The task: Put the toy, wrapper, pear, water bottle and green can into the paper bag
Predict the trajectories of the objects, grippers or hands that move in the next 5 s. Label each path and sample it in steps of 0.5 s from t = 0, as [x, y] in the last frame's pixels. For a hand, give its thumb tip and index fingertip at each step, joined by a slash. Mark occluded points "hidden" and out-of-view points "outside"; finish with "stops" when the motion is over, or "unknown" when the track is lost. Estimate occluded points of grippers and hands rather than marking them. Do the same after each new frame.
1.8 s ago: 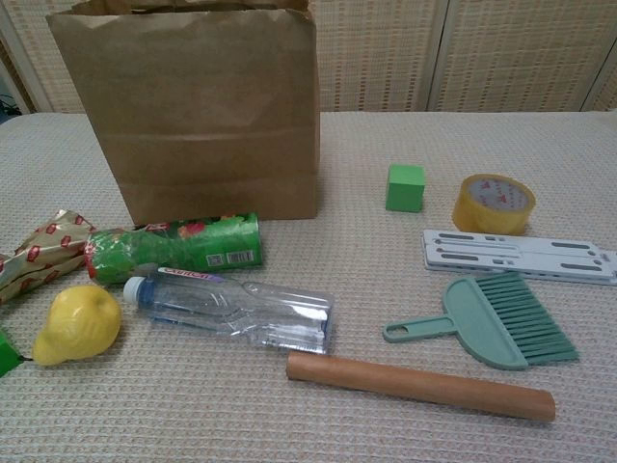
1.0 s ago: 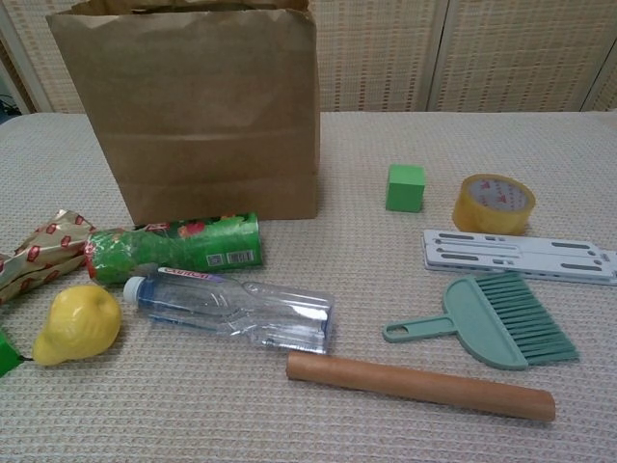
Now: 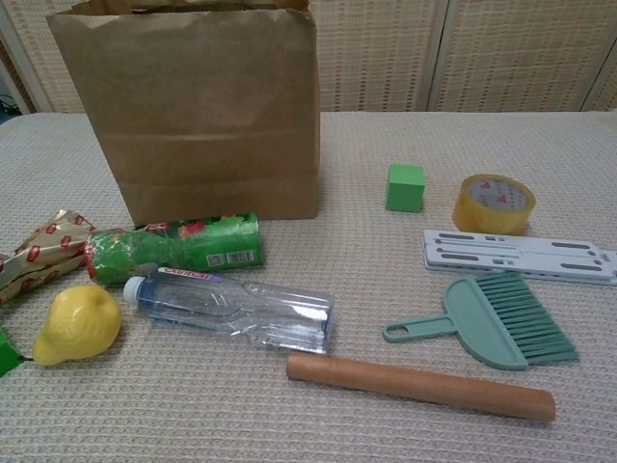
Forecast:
green toy: [6, 354] [6, 354] [5, 357] [3, 311] hidden hidden hidden [257, 4] hidden hidden hidden
left robot hand: outside [0, 391]/[31, 321] [0, 383]/[23, 339] outside outside outside outside [245, 5]/[280, 0] outside outside [17, 272]/[66, 198]

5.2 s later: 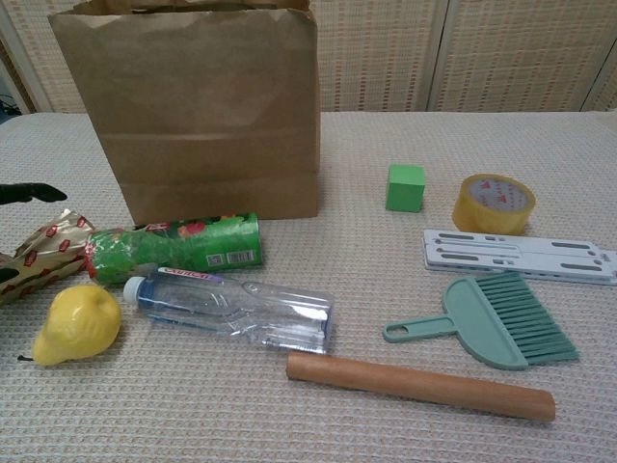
gold and red wrapper: [43, 257] [43, 255] [40, 248] [29, 208] [12, 77] hidden hidden hidden hidden hidden hidden
left robot hand: [17, 272]/[66, 198] [29, 276]/[70, 208] [22, 281]/[54, 217] [11, 262]/[35, 217] outside outside outside [243, 24]/[268, 10] outside outside [0, 313]/[17, 220]

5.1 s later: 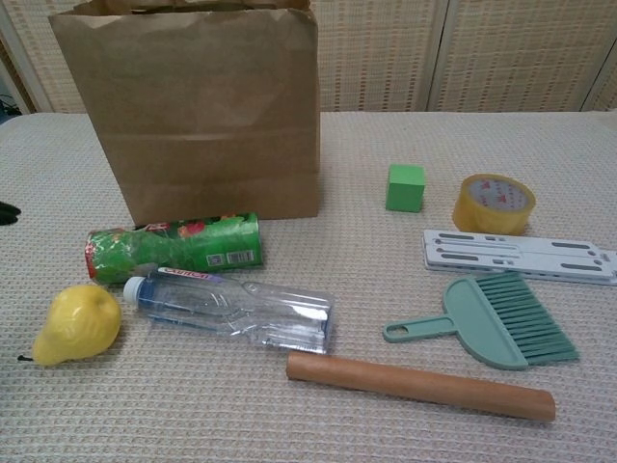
yellow pear: [79, 326] [79, 326] [79, 327] [73, 308] hidden hidden hidden hidden [270, 2] hidden hidden
clear plastic water bottle: [234, 310] [234, 310] [234, 310] [226, 329] [219, 347] [216, 357] stops
left robot hand: [0, 313]/[17, 220] [4, 377]/[71, 276] [33, 382]/[114, 284] [59, 349]/[116, 277] outside outside outside outside [255, 1]/[294, 0] outside outside

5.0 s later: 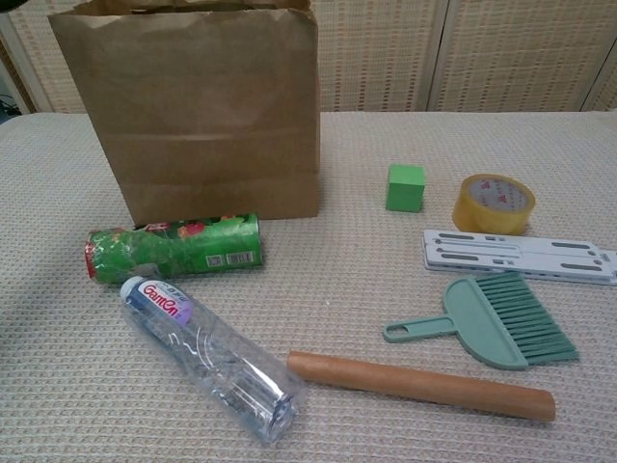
clear plastic water bottle: [216, 357] [216, 357] [216, 357] [216, 357] [216, 357] [223, 355] [211, 367] [158, 310] [94, 181] [33, 40] hidden
left robot hand: outside [0, 193]/[26, 108] [0, 347]/[28, 268] [24, 412]/[125, 347] [118, 403]/[225, 351] [175, 397]/[280, 353] [187, 397]/[287, 358] [141, 329]/[235, 288] outside outside outside

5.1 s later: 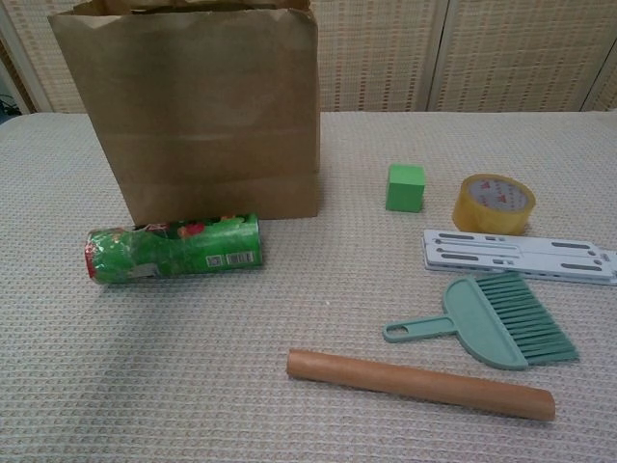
clear plastic water bottle: hidden [189, 1] [204, 3] [242, 8] [221, 29] [210, 34] stops
left robot hand: outside outside outside outside outside outside outside outside [41, 258]/[113, 168] [85, 269]/[134, 189] [130, 282]/[164, 205]

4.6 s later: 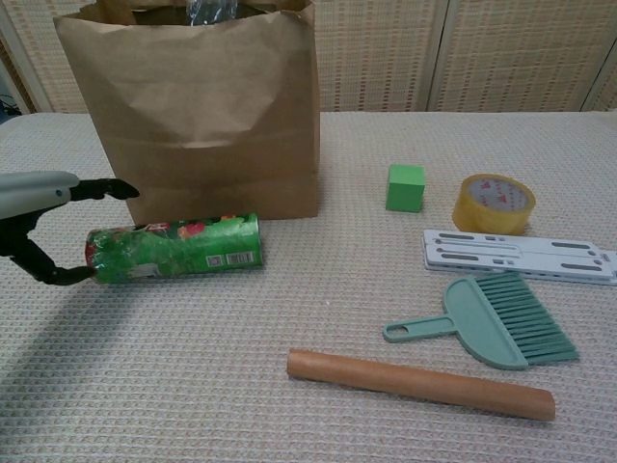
clear plastic water bottle: [209, 34] [209, 34] [209, 34] [209, 34] [209, 34] [209, 34] [209, 34] [209, 34] [206, 34] [203, 34] [194, 41]
green can: [174, 249] [175, 249] [183, 248] [166, 250] [55, 174] hidden hidden hidden [154, 1] [118, 6] [88, 33]
left robot hand: [95, 271]/[139, 194] [138, 284]/[170, 208] [172, 291]/[199, 216] [162, 275]/[185, 216] [32, 197]/[44, 140] outside outside outside outside [31, 4]/[87, 0] [34, 25]/[105, 15]

